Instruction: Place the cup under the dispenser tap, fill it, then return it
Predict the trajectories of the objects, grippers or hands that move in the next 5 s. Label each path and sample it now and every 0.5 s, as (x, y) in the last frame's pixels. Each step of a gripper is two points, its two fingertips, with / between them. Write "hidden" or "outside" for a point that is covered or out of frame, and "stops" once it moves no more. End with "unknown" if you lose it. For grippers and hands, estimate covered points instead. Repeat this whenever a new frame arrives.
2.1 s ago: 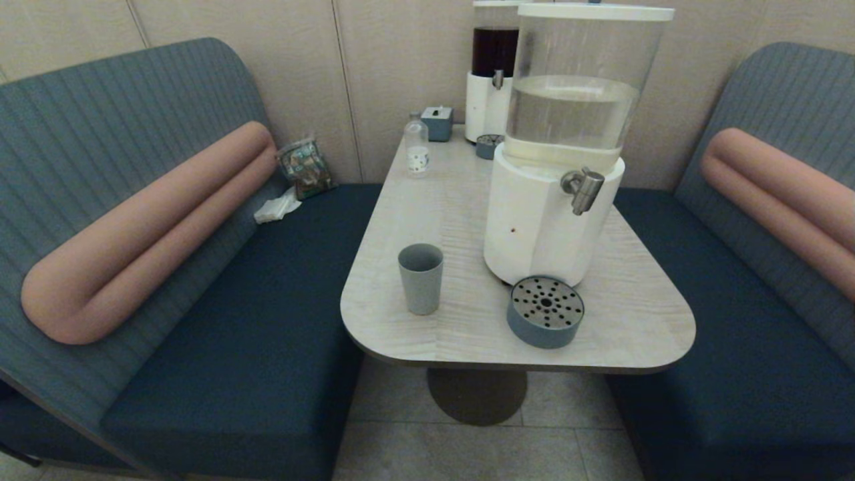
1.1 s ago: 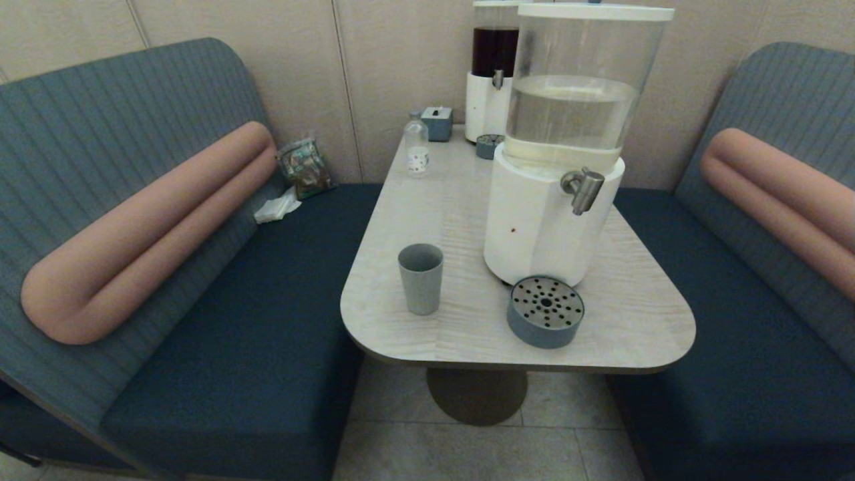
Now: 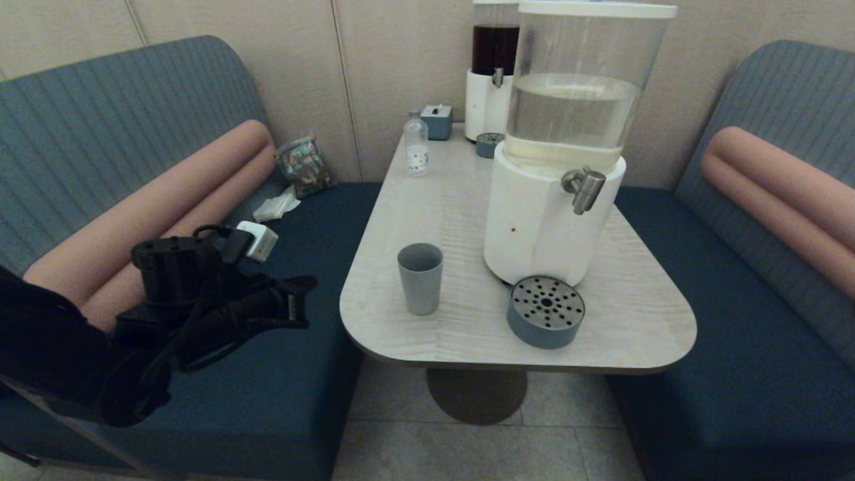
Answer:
robot's left gripper: (314, 278)/(315, 279) (327, 287)/(354, 298) (336, 291)/(377, 311) (345, 293)/(390, 317) (357, 290)/(404, 317) (364, 288)/(411, 314) (372, 276)/(418, 301) (379, 272)/(426, 297) (384, 268)/(431, 292) (384, 263)/(432, 287) (385, 260)/(433, 283)

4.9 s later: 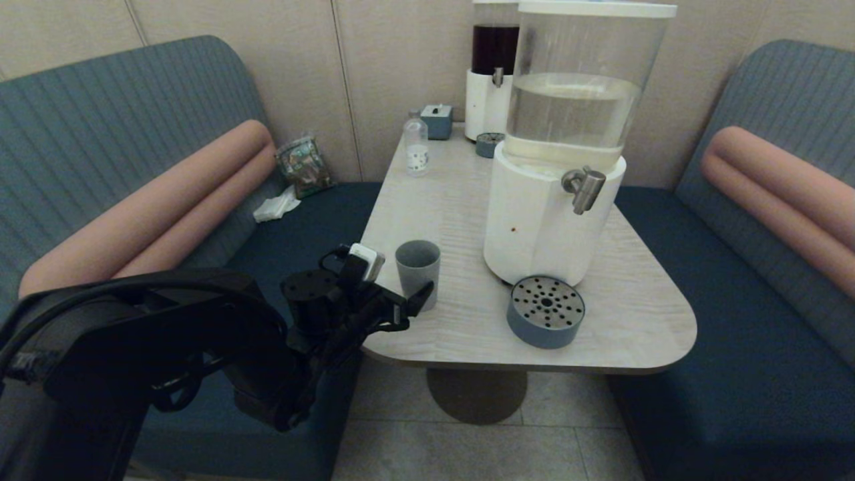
robot's left gripper: (385, 260)/(433, 283) (394, 264)/(423, 278) (408, 270)/(408, 271) (402, 285)/(403, 286) (389, 283)/(403, 290) (380, 281)/(418, 300) (386, 266)/(432, 286) (388, 255)/(437, 274) (388, 249)/(438, 268) stops

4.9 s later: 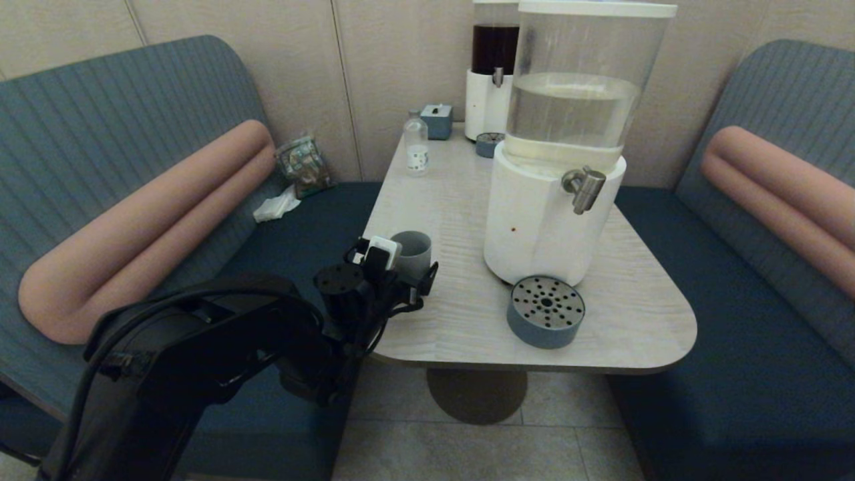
grey cup: (410, 265) (406, 262) (410, 260) (428, 258) (445, 257) (493, 277) (527, 291) (549, 294) (560, 296) (571, 299) (566, 291)
robot's left gripper: (389, 244)/(437, 263) (394, 245)/(426, 256) (390, 241)/(421, 252) (395, 238)/(428, 252) (434, 239)/(474, 256) (480, 256)/(524, 278) (515, 273)/(561, 298) (537, 272)/(582, 296) (551, 279)/(597, 303) (559, 282)/(603, 306) (561, 277)/(604, 299)

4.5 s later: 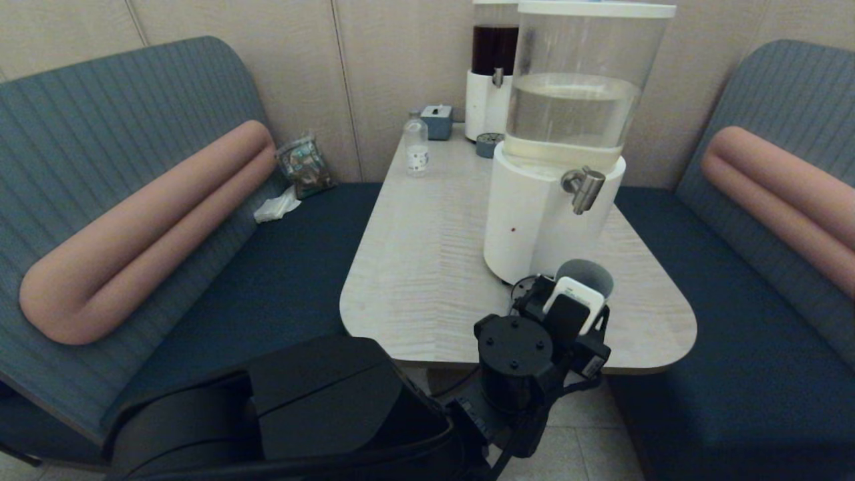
grey cup: (572, 299) (565, 291) (559, 283) (551, 280) stops
robot's left gripper: (560, 281)/(604, 305) (560, 276)/(603, 298) (545, 265)/(585, 285) (540, 263)/(578, 281) (539, 257)/(577, 275) (543, 255)/(580, 272) (540, 252)/(576, 268) (540, 250)/(576, 267) (541, 248)/(577, 264) (535, 245)/(584, 268) (528, 238)/(587, 264)

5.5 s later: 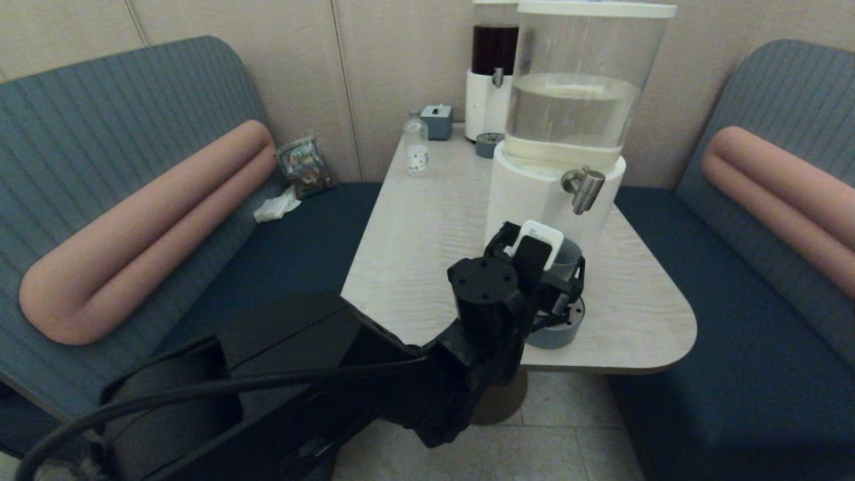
robot's left gripper: (516, 229)/(583, 257) (513, 218)/(587, 250) (480, 188)/(563, 221) (389, 138)/(393, 139) (187, 111)/(189, 112) outside outside outside outside outside outside

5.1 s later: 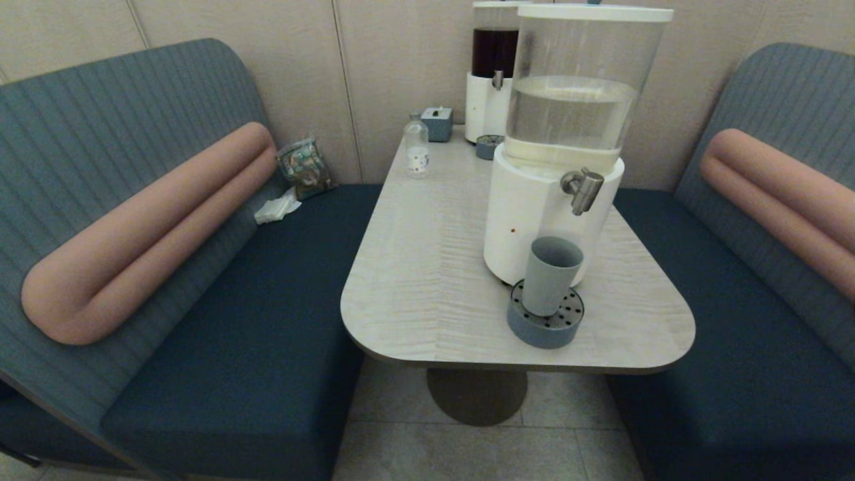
robot's right gripper: outside outside outside outside outside (733, 152)/(734, 152) (680, 173)/(682, 173) (653, 181)/(655, 181) (637, 175)/(638, 175) (629, 174)/(630, 174) (616, 177)/(617, 177)

